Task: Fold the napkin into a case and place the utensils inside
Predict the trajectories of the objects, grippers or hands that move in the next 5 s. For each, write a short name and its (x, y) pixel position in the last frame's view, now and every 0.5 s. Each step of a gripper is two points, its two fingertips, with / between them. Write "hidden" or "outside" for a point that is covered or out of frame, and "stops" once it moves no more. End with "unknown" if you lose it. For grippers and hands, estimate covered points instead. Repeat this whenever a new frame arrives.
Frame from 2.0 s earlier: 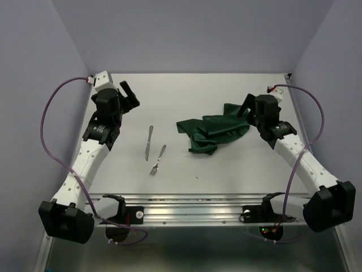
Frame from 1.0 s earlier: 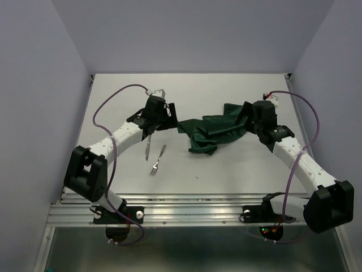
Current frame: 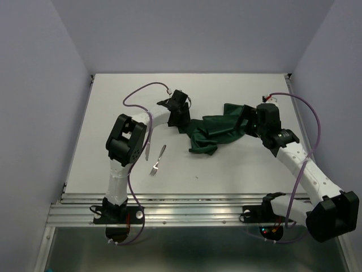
dark green napkin: (215, 129) (216, 129) (216, 129) (217, 129) (216, 128) (214, 97) (216, 96) (207, 124) (202, 128) stops
robot's left gripper: (177, 125)/(187, 123) (183, 125)/(183, 125) (184, 124)/(184, 124) (184, 128)/(184, 128) (183, 129)/(183, 129) (176, 91)/(176, 91) (175, 60)/(175, 60) (180, 115)/(180, 115) (179, 124)/(179, 124) (178, 123)/(178, 123) (176, 126)/(176, 126)
robot's right gripper: (236, 122)/(253, 128) (223, 128)/(240, 131) (196, 150)/(215, 150) (196, 152)/(213, 156) (207, 153)/(207, 153) (244, 96)/(244, 96) (262, 66)/(262, 66) (248, 133)/(258, 141) (208, 140)/(223, 141) (196, 157)/(210, 157) (206, 162)/(220, 162)

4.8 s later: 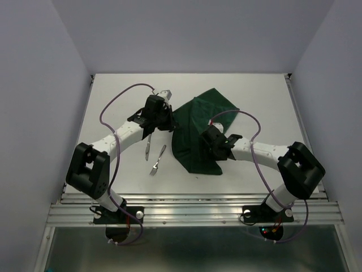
dark green napkin: (202, 130) (202, 130) (206, 119) (211, 106) (216, 109) (218, 125) (217, 125) (217, 125) (217, 125) (217, 123) (219, 121)
robot's left gripper: (177, 125)/(177, 125) (176, 126)/(176, 126) (174, 118)/(174, 118) (166, 62)/(166, 62) (172, 131)/(172, 131) (177, 136)/(177, 136) (158, 136)/(172, 134) (161, 140)/(173, 138) (177, 140)/(180, 140) (174, 138)/(179, 138) (166, 133)/(179, 132)
robot's right gripper: (202, 158)/(215, 158) (215, 166)/(217, 166) (225, 142)/(225, 142) (263, 72)/(263, 72) (252, 149)/(255, 151) (250, 142)/(262, 151) (247, 143)/(260, 153) (244, 145)/(257, 155) (241, 164)/(251, 174) (239, 167)/(239, 167) (258, 144)/(258, 144)

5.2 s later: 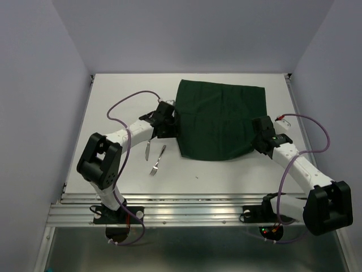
dark green napkin: (221, 120) (221, 120) (226, 116) (228, 114) (227, 114) (227, 114) (227, 114) (227, 114) (227, 116) (226, 116) (224, 117)
robot's left gripper: (169, 136)/(181, 135) (180, 144)/(180, 144) (190, 112)/(195, 112) (180, 123)/(190, 124) (190, 124)/(202, 124) (196, 128)/(205, 127) (200, 128)/(200, 128) (199, 125)/(199, 125) (201, 124)/(214, 126) (201, 127)/(206, 128) (193, 130)/(193, 130)

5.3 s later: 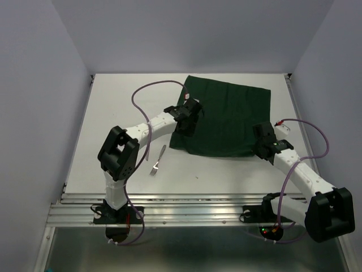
robot's left gripper: (177, 131)/(188, 134) (167, 140)/(175, 141) (168, 140)/(177, 139) (165, 141)/(174, 140) (161, 142)/(174, 140) (166, 138)/(177, 137) (167, 125)/(179, 124) (162, 133)/(175, 132) (166, 131)/(176, 130) (172, 129)/(172, 129) (164, 130)/(178, 128)

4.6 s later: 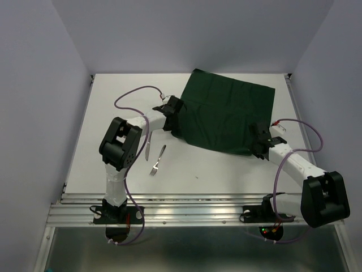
dark green napkin: (224, 112) (224, 112) (223, 112) (224, 112) (224, 112) (223, 114) (224, 112) (225, 111) (228, 102) (240, 83) (229, 110)
robot's left gripper: (173, 129)/(173, 129) (163, 130)/(178, 128) (164, 135)/(176, 132) (166, 134)/(173, 133) (170, 132)/(170, 132) (171, 133)/(171, 133) (171, 135)/(171, 135) (171, 135)/(171, 135) (178, 85)/(178, 85) (157, 39)/(157, 39) (138, 63)/(138, 63)
robot's right gripper: (256, 151)/(256, 151) (256, 150)/(256, 150) (256, 150)/(256, 150) (256, 150)/(256, 150) (256, 150)/(256, 150) (252, 150)/(261, 157) (253, 157)/(258, 162) (258, 155)/(258, 155) (277, 101)/(277, 101) (331, 60)/(331, 60) (336, 78)/(336, 78)

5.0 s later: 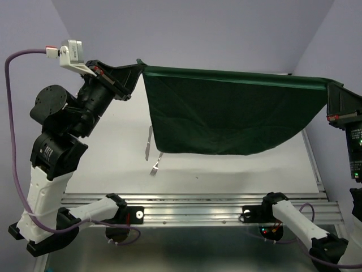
dark green napkin: (229, 110) (219, 129) (219, 122) (218, 116) (217, 124) (219, 129) (220, 133) stops
robot's left gripper: (138, 63)/(138, 63) (154, 65)/(154, 65) (169, 84)/(169, 84) (175, 79)/(175, 79) (170, 100)/(170, 100) (175, 130)/(175, 130) (177, 129)/(177, 129) (176, 110)/(176, 110) (179, 101)/(179, 101) (177, 99)/(177, 99) (174, 125)/(174, 125)
robot's right gripper: (336, 78)/(336, 78) (296, 80)/(296, 80) (268, 85)/(268, 85) (264, 82)/(264, 82) (262, 103)/(262, 103) (261, 137)/(261, 137) (263, 139)/(263, 139) (271, 122)/(271, 122) (275, 111)/(275, 111) (274, 98)/(274, 98) (269, 120)/(269, 120)

